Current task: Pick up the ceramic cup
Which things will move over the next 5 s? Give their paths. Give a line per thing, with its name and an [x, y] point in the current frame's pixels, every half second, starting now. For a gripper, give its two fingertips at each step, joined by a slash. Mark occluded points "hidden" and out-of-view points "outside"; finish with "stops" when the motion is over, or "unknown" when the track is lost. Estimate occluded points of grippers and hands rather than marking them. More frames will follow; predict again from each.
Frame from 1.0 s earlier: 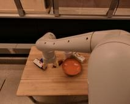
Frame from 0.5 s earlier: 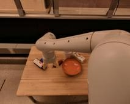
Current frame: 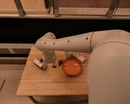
white ceramic cup: [68, 53] [68, 53] [68, 53] [68, 53] [68, 53] [68, 53] [68, 53] [68, 53] [68, 53] [68, 53] [68, 51]
robot's right gripper: [45, 68]/[58, 67] [45, 68]/[58, 67] [46, 68]/[58, 67] [52, 64]/[64, 62] [54, 58]/[66, 54] [61, 52]/[72, 47] [61, 52]/[71, 47] [59, 52]/[67, 48] [57, 55]/[64, 51] [59, 56]/[66, 53] [61, 56]/[63, 55]

